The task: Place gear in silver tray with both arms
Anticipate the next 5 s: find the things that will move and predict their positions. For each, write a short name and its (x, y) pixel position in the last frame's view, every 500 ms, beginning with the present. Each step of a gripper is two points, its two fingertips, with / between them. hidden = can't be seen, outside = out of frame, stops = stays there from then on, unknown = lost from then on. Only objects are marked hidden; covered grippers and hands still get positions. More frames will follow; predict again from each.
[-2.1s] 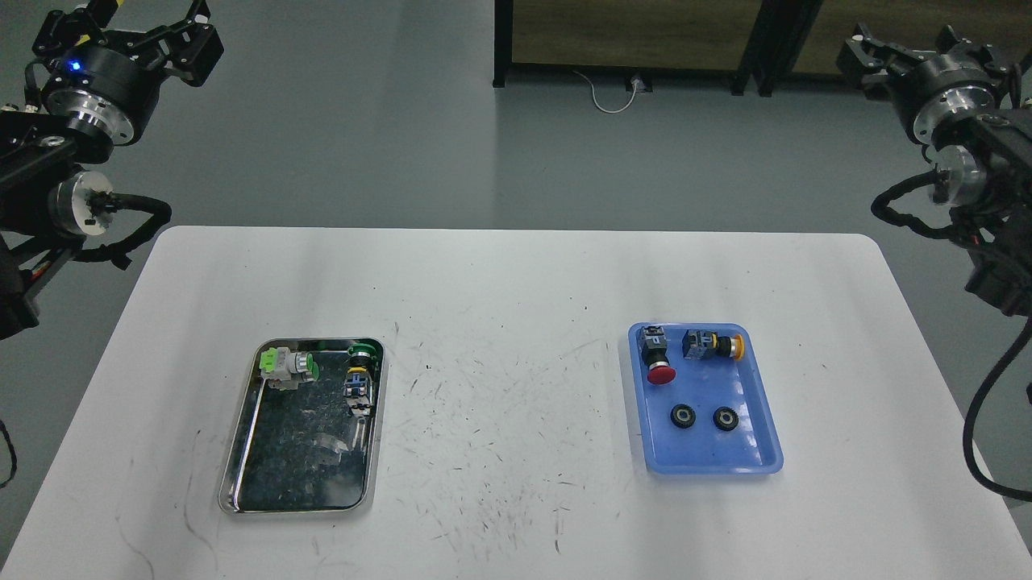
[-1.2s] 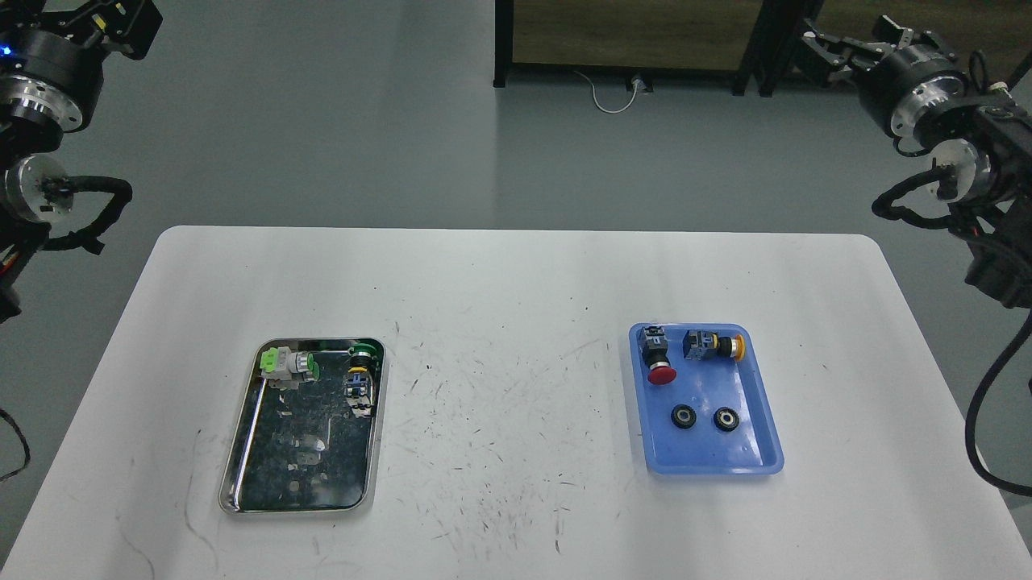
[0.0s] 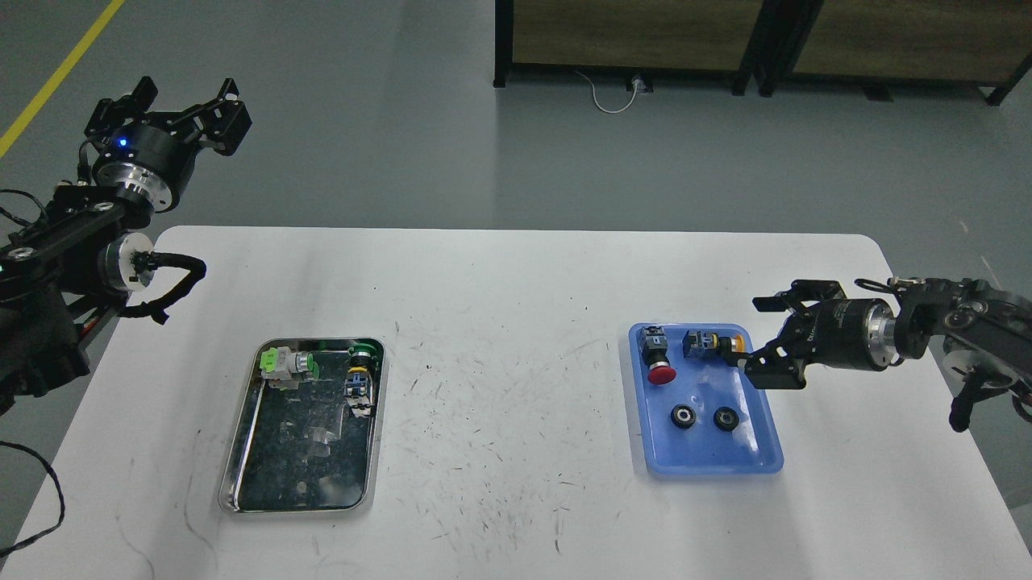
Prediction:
small black gear: (726, 419) (726, 419) (726, 419) (726, 419) (726, 419) (726, 419) (726, 419) (725, 419) (723, 409) (718, 357) (639, 325)
robot's left gripper: (189, 62)/(214, 127) (197, 76)/(219, 139) (200, 90)/(220, 152) (196, 95)/(215, 157) (195, 97)/(215, 159) stops
robot's right gripper: (729, 292)/(759, 337) (729, 325)/(761, 369) (708, 349)/(744, 389) (703, 378)/(742, 415) (699, 384)/(736, 418) (703, 383)/(736, 414) (709, 384)/(735, 408) (711, 386)/(731, 404) (715, 390)/(728, 401) (711, 333)/(725, 345) (626, 296)/(643, 303)

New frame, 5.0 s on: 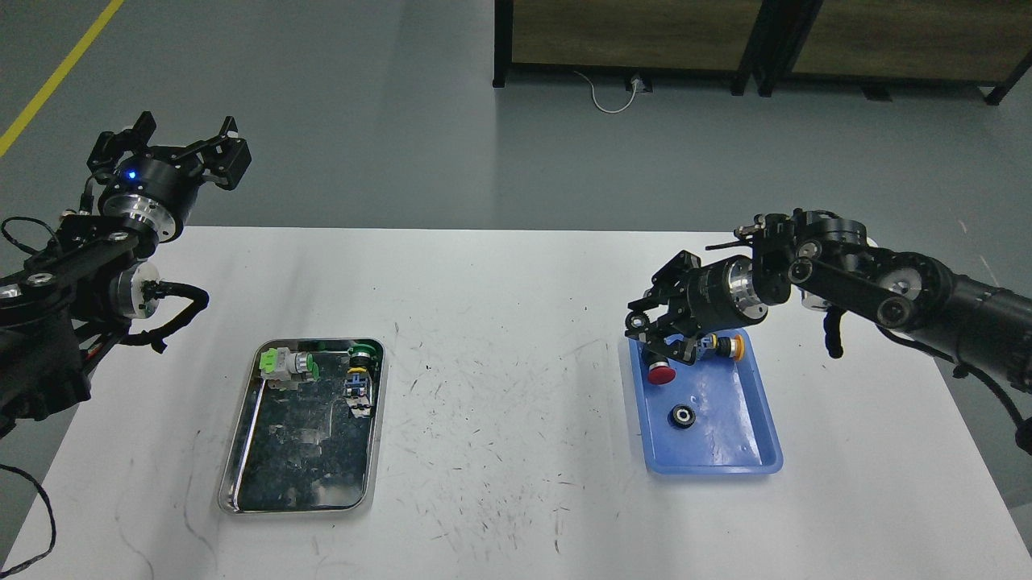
small black gear: (637, 324) (558, 375) (494, 427) (487, 458) stops
robot's left gripper: (190, 99)/(208, 160) (228, 113)/(237, 171) (219, 115)/(228, 174) (178, 119)/(190, 178) (171, 93)/(187, 154) (310, 158)/(309, 210) (481, 345)/(464, 382) (506, 418)/(480, 448) (495, 430)/(468, 458) (498, 439)/(476, 462) (497, 446)/(477, 465)
robot's right gripper: (622, 297)/(640, 304) (505, 367)/(524, 368) (469, 406)/(493, 406) (462, 400)/(504, 405) (639, 227)/(668, 261) (763, 135)/(770, 187) (797, 119)/(801, 175) (804, 128)/(809, 183) (802, 134)/(808, 189) (800, 138)/(806, 193) (799, 143)/(806, 197)

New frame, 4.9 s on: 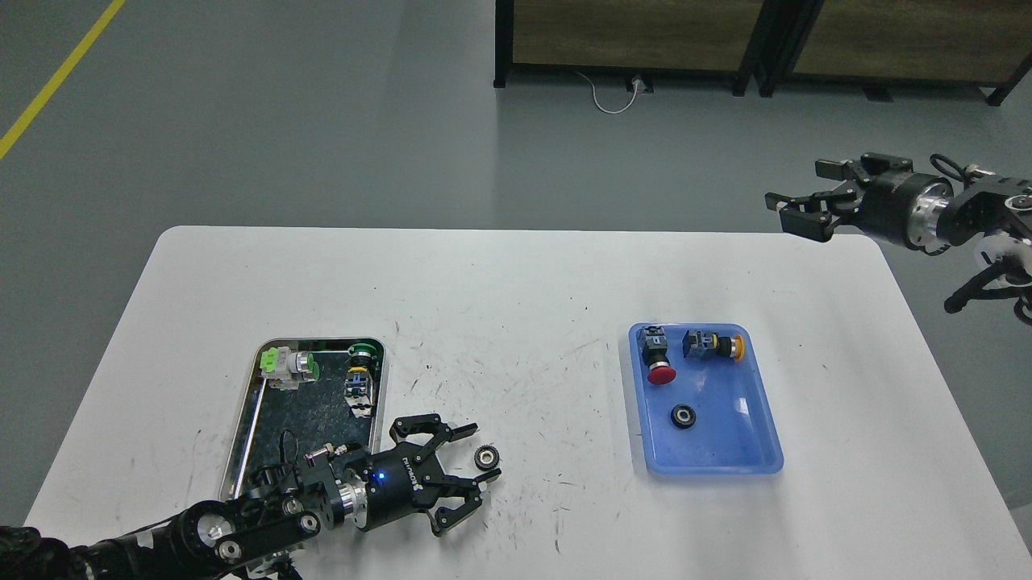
small black gear: (487, 458) (487, 458) (487, 458) (487, 461) (473, 392) (356, 361) (311, 441) (289, 456) stops
robot's left gripper: (497, 446)/(477, 466) (503, 450)/(484, 468) (501, 453)/(487, 467) (500, 458)/(489, 468) (487, 390)/(478, 402) (366, 360)/(359, 375) (324, 439)/(316, 454) (299, 445)/(286, 470) (276, 389)/(264, 435) (204, 220)/(212, 276) (189, 169)/(199, 227)
robot's right gripper: (799, 142)/(806, 196) (800, 143)/(807, 197) (801, 149)/(809, 202) (802, 149)/(810, 203) (802, 149)/(810, 202) (793, 149)/(800, 202) (785, 154)/(794, 207) (760, 166)/(771, 217) (754, 161)/(765, 213) (732, 213)/(751, 259) (700, 336)/(732, 373)

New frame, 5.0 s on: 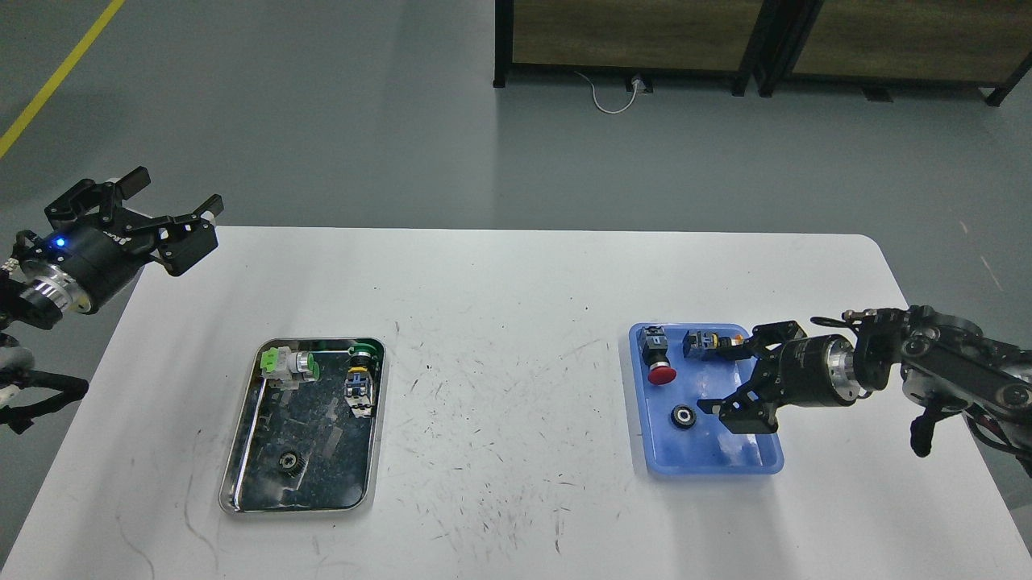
small black gear: (682, 416) (682, 416) (682, 416) (676, 410) (643, 379) (609, 353) (531, 417) (506, 445) stops
robot's left gripper: (187, 166)/(196, 224) (180, 157)/(190, 215) (178, 158)/(187, 217) (175, 158)/(184, 217) (176, 160)/(185, 219) (174, 165)/(181, 223) (184, 172)/(189, 229) (193, 182)/(195, 239) (210, 162)/(214, 219) (388, 272)/(375, 317) (501, 376)/(478, 414)
robot's right gripper: (696, 342)/(730, 379) (664, 375)/(699, 408) (660, 380)/(683, 402) (669, 387)/(685, 401) (686, 367)/(699, 379) (599, 322)/(613, 333) (505, 399)/(523, 406) (470, 408)/(508, 420) (579, 267)/(611, 299) (823, 112)/(828, 167) (854, 119)/(858, 174)

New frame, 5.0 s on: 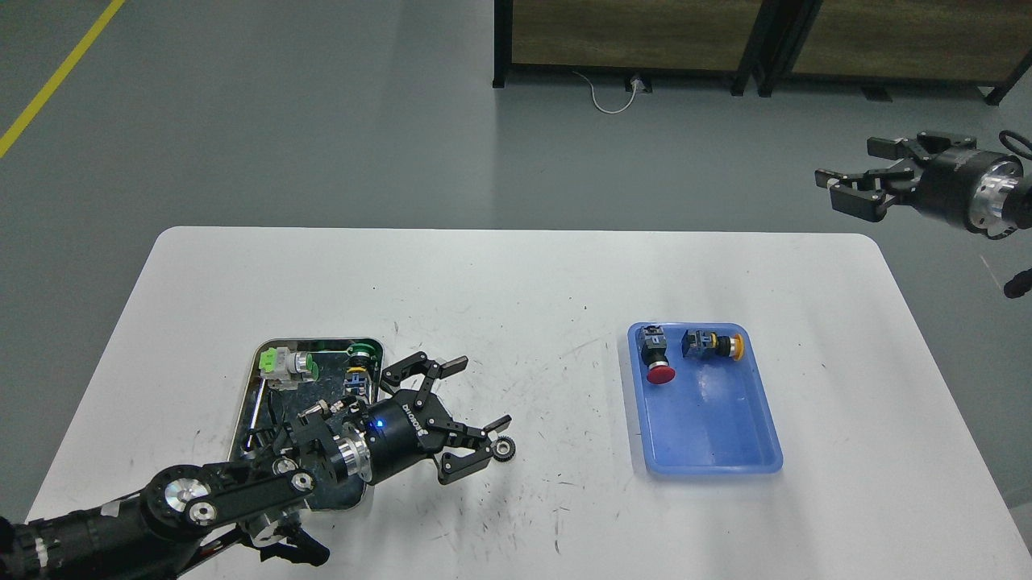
small black gear: (503, 448) (503, 448) (498, 441) (484, 421) (469, 401) (327, 376) (305, 412) (313, 420) stops
robot's left gripper: (499, 373)/(478, 410) (518, 426)/(492, 458) (514, 439)/(493, 462) (512, 447)/(505, 455) (479, 399)/(473, 407) (341, 367)/(336, 378) (313, 400)/(304, 421) (309, 382)/(294, 429) (204, 175)/(203, 232) (250, 12)/(255, 84) outside/(292, 61)
robot's right gripper: (854, 118)/(858, 173) (834, 137)/(839, 191) (833, 141)/(838, 194) (833, 145)/(838, 198) (832, 146)/(837, 199) (811, 149)/(816, 201) (786, 156)/(792, 207) (789, 148)/(794, 203) (832, 87)/(824, 151) (858, 23)/(837, 91) outside/(852, 51)

